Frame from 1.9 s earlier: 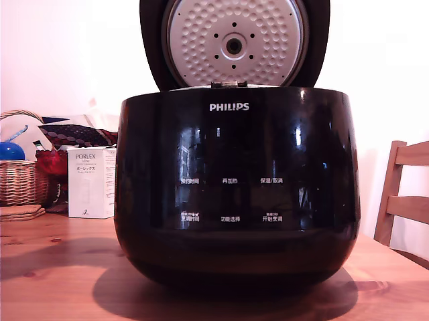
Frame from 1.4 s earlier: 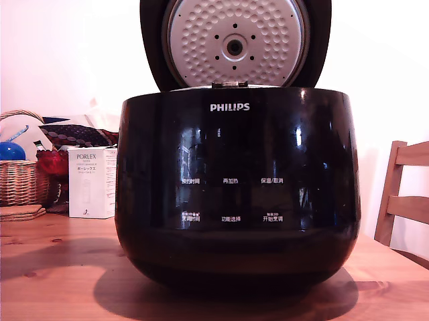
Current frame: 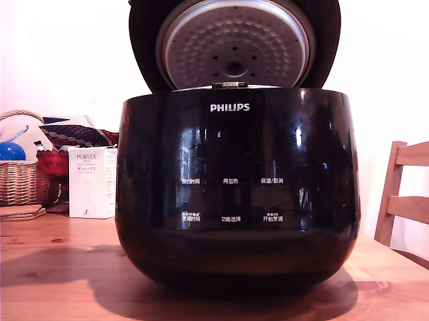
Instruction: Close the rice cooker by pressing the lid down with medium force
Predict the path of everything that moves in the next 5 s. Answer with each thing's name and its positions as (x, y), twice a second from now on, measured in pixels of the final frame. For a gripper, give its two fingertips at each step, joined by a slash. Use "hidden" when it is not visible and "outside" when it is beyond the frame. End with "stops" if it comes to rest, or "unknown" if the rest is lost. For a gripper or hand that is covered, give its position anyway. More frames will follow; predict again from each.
black rice cooker lid: (235, 43) (235, 44) (235, 48) (236, 59) (237, 62) (237, 62) (237, 64) stops
black robot gripper: outside (199, 24)/(192, 27) (181, 27)/(174, 30) (189, 44)/(181, 47) (196, 49)/(189, 51) (203, 50)/(196, 52) (212, 51)/(206, 54) (208, 53)/(202, 56) (205, 56)/(198, 59) (194, 48)/(188, 50) (162, 11)/(157, 14)

